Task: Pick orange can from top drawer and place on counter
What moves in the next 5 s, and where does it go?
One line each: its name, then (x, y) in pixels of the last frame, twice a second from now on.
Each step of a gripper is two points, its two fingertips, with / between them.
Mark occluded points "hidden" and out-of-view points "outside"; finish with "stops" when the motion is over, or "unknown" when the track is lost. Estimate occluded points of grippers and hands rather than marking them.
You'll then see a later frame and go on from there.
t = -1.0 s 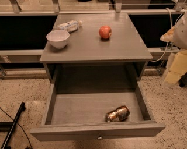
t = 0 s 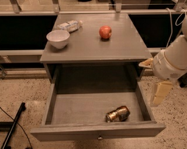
dented orange can: (118, 114) (118, 114) (118, 114) (118, 114) (118, 114) (117, 114) (115, 114) (114, 105) (113, 96) (117, 77) (123, 62)
robot gripper with yellow fingers: (139, 65)/(153, 106) (133, 68)/(148, 107) (122, 77)/(137, 110) (117, 89)/(132, 115) (114, 98)/(129, 121) (113, 103)/(128, 121) (111, 107)/(120, 121) (110, 98)/(118, 112) (109, 89)/(116, 103) (114, 70)/(119, 84) (121, 56)/(125, 69)

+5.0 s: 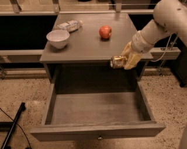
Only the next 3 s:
dented orange can: (123, 62) (127, 52) (127, 46) (121, 46) (116, 46) (115, 46) (114, 46)
robot gripper with yellow fingers: (121, 56)/(125, 69) (125, 46)/(129, 59) (124, 41)/(128, 53) (119, 41)/(123, 53) (114, 40)/(117, 53) (114, 35)/(119, 56) (113, 30)/(120, 60)

